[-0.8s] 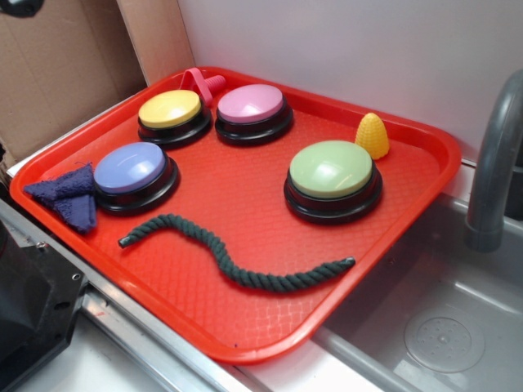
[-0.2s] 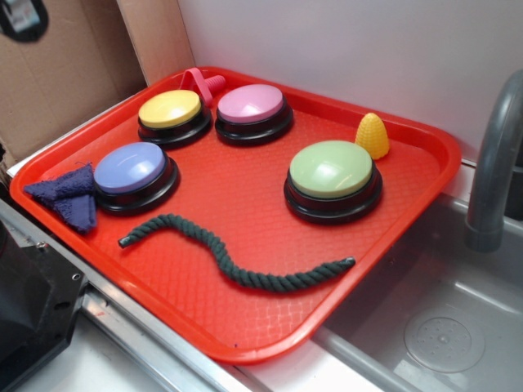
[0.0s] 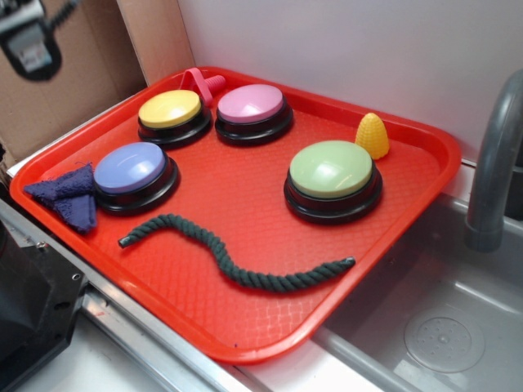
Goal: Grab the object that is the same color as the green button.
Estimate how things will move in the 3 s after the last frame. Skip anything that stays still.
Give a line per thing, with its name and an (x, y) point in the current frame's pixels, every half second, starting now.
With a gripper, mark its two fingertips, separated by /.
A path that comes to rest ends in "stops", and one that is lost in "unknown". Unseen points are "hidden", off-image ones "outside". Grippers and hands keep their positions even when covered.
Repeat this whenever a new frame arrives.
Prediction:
dark green rope: (230, 260) (230, 260) (230, 259) (231, 259) (234, 253) (240, 239) (243, 231)
robot's right gripper: (46, 34)/(56, 70) (159, 129)/(131, 188) (227, 193)/(195, 246) (246, 221)/(214, 268) (237, 220)/(215, 253) (225, 217)/(215, 234) (206, 214)/(203, 226)

